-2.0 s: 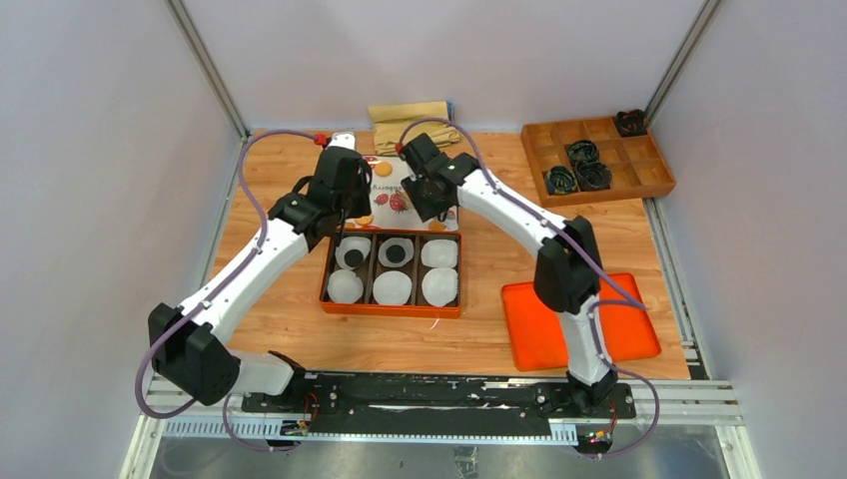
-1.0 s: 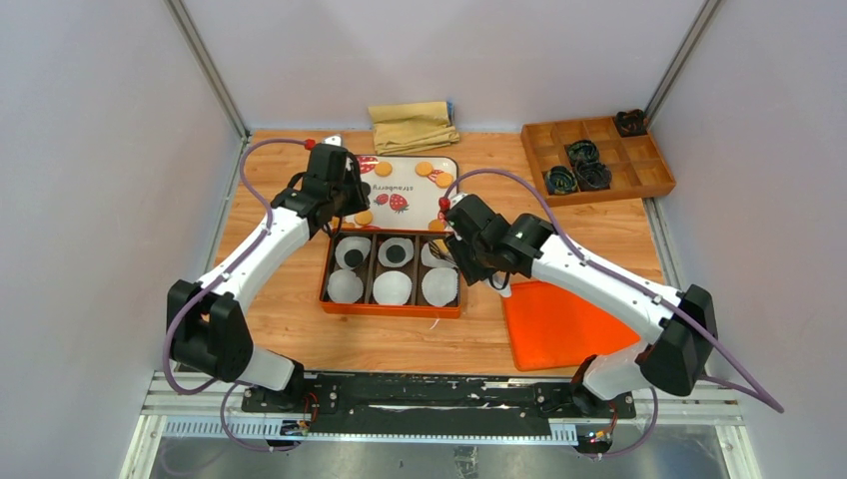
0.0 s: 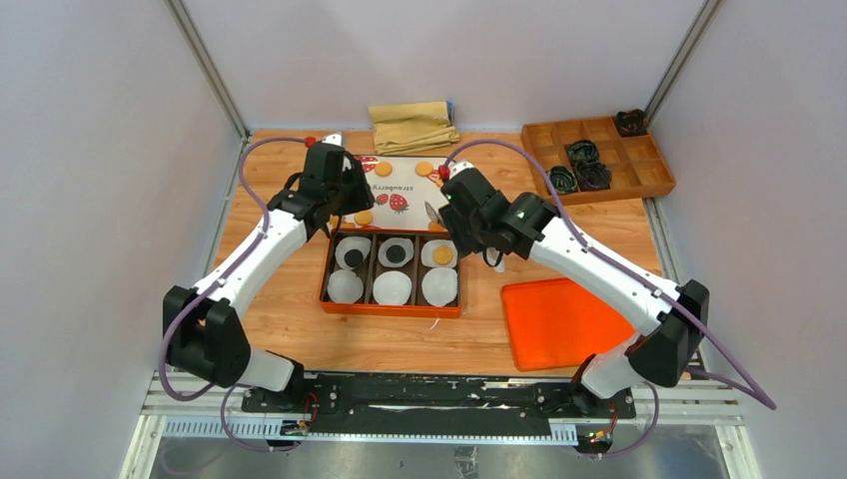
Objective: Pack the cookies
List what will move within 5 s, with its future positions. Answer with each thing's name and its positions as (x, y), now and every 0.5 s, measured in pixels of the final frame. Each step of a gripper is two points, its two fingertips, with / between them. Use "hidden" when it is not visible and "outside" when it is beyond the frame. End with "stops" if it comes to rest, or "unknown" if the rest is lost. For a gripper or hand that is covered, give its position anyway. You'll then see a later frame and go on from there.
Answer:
metal tongs with white handles: (466, 238) (441, 196) (441, 181) (441, 188) (443, 190) (442, 197) (413, 244) (392, 281) (385, 283) (380, 279) (378, 260)
round golden cookie: (423, 168) hidden (423, 168) (423, 168) hidden (420, 181) (372, 227) (354, 279) (349, 287) stops
robot's left gripper: (355, 201)/(372, 197) (345, 194)/(366, 189) (339, 195)/(361, 189) (340, 199)/(362, 194) (341, 200)/(363, 195) (338, 200)/(359, 194) (320, 191)/(339, 181) (297, 182)/(315, 170) (301, 185)/(318, 173) (306, 183)/(325, 170) (309, 181)/(330, 168)
robot's right gripper: (461, 242)/(480, 233) (433, 198)/(449, 191) (438, 185)/(453, 180) (435, 195)/(451, 190) (440, 198)/(454, 193) (439, 204)/(453, 197) (412, 241)/(425, 230) (390, 294)/(400, 281) (380, 297)/(390, 284) (378, 297)/(392, 279) (380, 271)/(395, 252)

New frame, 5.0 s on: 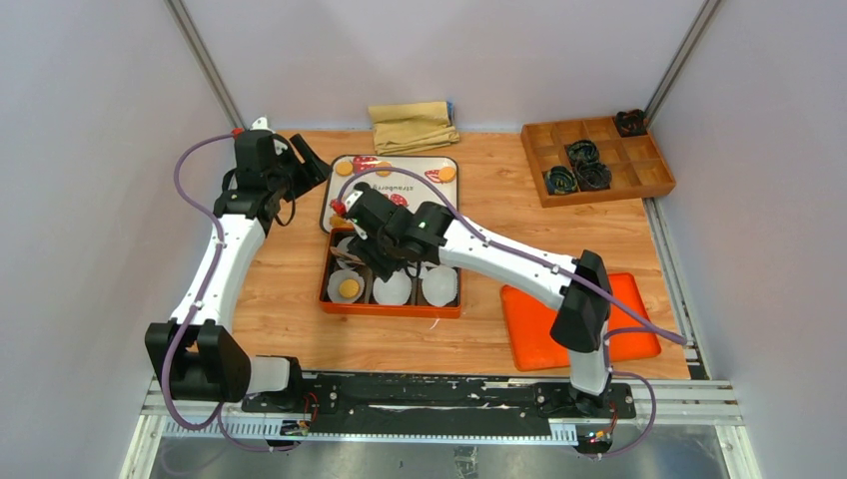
metal tongs with white handles: (379, 259) (392, 219) (399, 212) (397, 211) (395, 210) (402, 207) (416, 209) (433, 270) (437, 298) (430, 291) (425, 279)
round dark cookie: (363, 189) (363, 189) (363, 190) (365, 191) (366, 192) (372, 191) (382, 196) (391, 252) (394, 288) (394, 292) (396, 295)
robot's right gripper: (380, 270)/(395, 251) (393, 214)/(409, 201) (391, 223)/(407, 211) (391, 217)/(404, 208) (394, 219)/(406, 212) (396, 215)/(408, 207) (412, 212)/(425, 203) (434, 279)/(445, 267) (436, 305)/(447, 293) (427, 309)/(439, 295) (422, 289)/(438, 271)

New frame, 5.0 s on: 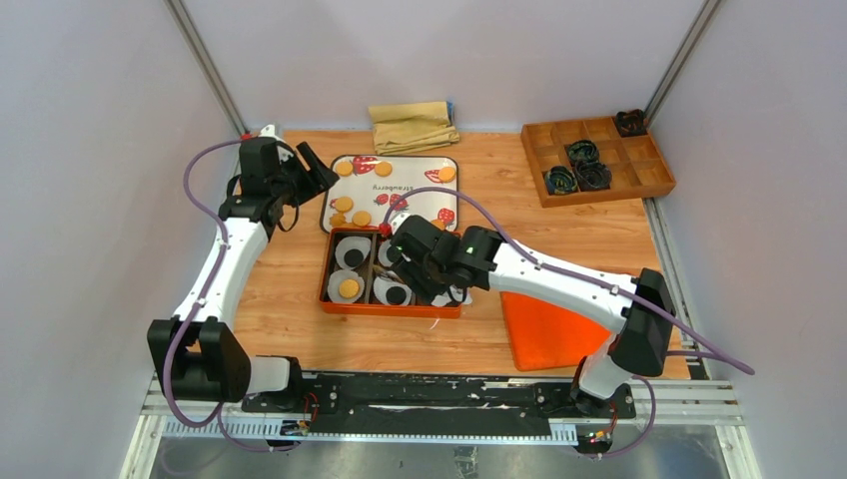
metal tongs with white handles: (423, 283) (450, 202) (453, 189) (453, 191) (453, 194) (454, 198) (463, 242) (472, 299) (470, 300) (476, 277) (494, 222)
round golden cookie: (446, 173) hidden hidden hidden hidden hidden (431, 217) (441, 282) (442, 292) stops
robot's right gripper: (421, 291)/(438, 273) (438, 209)/(457, 198) (450, 201)/(466, 191) (448, 199)/(464, 191) (448, 204)/(461, 198) (456, 197)/(470, 191) (454, 255)/(468, 244) (469, 307)/(483, 296) (467, 307)/(484, 295) (465, 288)/(480, 278) (495, 224)/(509, 220)

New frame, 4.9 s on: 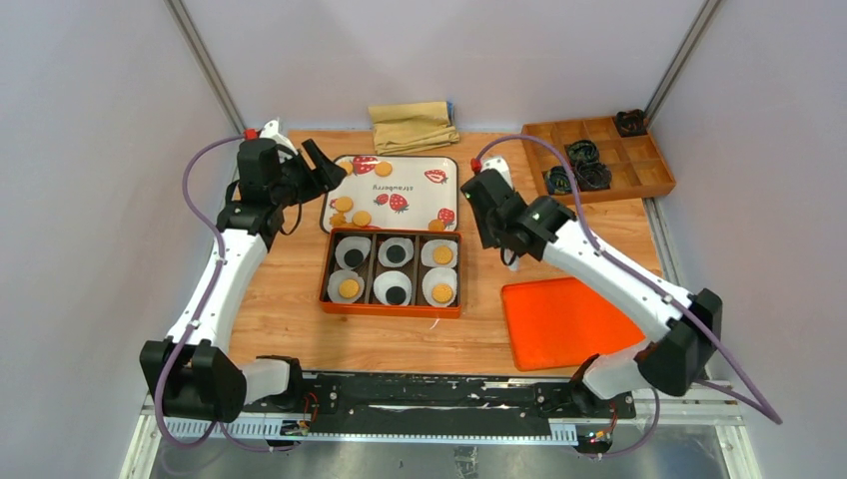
metal tongs with white handles: (495, 228) (491, 198) (493, 194) (496, 182) (517, 189) (535, 237) (550, 255) (553, 254) (541, 247) (520, 225) (505, 205)
robot's left gripper: (323, 181)/(345, 171) (326, 181)/(349, 172) (329, 183)/(353, 173) (326, 182)/(352, 173) (323, 176)/(352, 169) (336, 182)/(365, 176) stops
robot's right gripper: (491, 233)/(506, 228) (488, 199)/(499, 197) (491, 202)/(501, 201) (486, 199)/(505, 196) (512, 187)/(538, 185) (518, 220)/(546, 216) (513, 255)/(538, 249) (514, 253)/(536, 248) (524, 243)/(532, 241) (503, 190)/(503, 190) (485, 183)/(488, 182)

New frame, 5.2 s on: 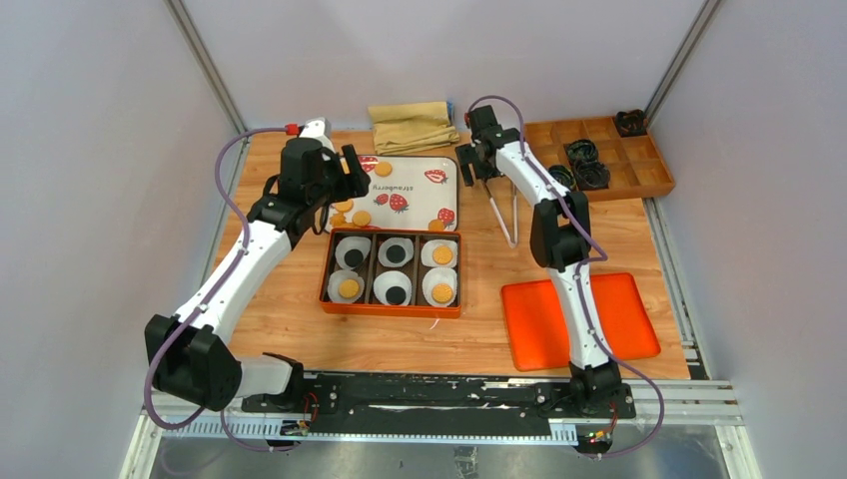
orange rectangular lid: (580, 320) (580, 320) (580, 320) (571, 311) (561, 298) (550, 286) (527, 240) (487, 228) (459, 223) (455, 212) (459, 203)
robot's left gripper: (340, 182)/(369, 177) (341, 180)/(371, 176) (353, 181)/(382, 179) (350, 178)/(380, 176) (348, 181)/(378, 178) (347, 181)/(378, 179) (359, 180)/(389, 179) (409, 162)/(433, 169) (422, 180)/(442, 187) (438, 191)/(440, 192) (432, 181)/(432, 181)
robot's right gripper: (473, 184)/(500, 176) (485, 176)/(517, 167) (494, 300)/(523, 288) (495, 321)/(521, 313) (496, 317)/(497, 316) (493, 287)/(493, 287) (481, 240)/(481, 240) (452, 251)/(452, 251) (429, 249)/(429, 249) (419, 249)/(419, 249) (416, 240)/(422, 231)

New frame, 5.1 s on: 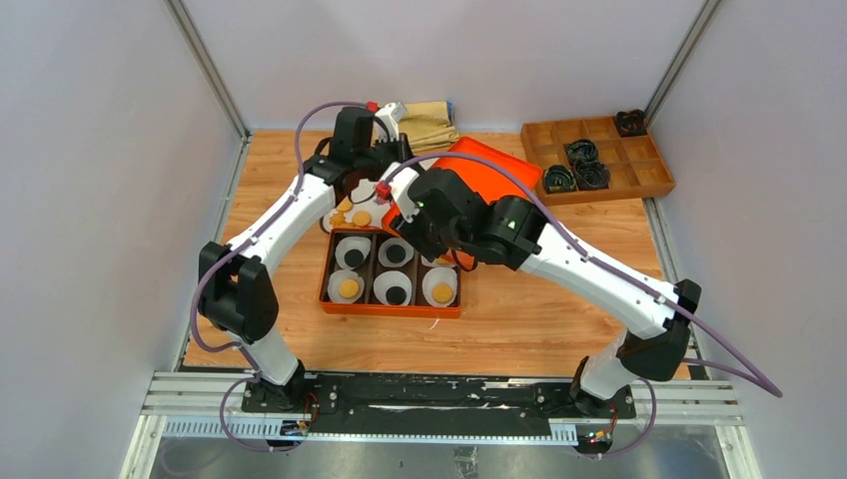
orange rectangular lid: (459, 201) (434, 203) (428, 205) (424, 201) (422, 201) (448, 188) (441, 187) (412, 193) (397, 218) (385, 245) (380, 254)
robot's left gripper: (428, 178)/(429, 178) (404, 170)/(405, 170) (398, 176)/(399, 176) (397, 168)/(399, 168) (395, 169)/(396, 169) (380, 118)/(407, 119) (340, 121)/(371, 120) (319, 155)/(350, 151) (319, 183)/(347, 180) (308, 222)/(332, 218) (311, 220)/(335, 216)
robot's right gripper: (416, 239)/(428, 223) (433, 220)/(462, 191) (411, 240)/(436, 206) (397, 256)/(417, 224) (410, 234)/(411, 233) (430, 223)/(432, 220) (492, 163)/(496, 162) (464, 186)/(464, 188) (438, 223)/(437, 224) (429, 251)/(429, 253) (431, 246)/(431, 248)

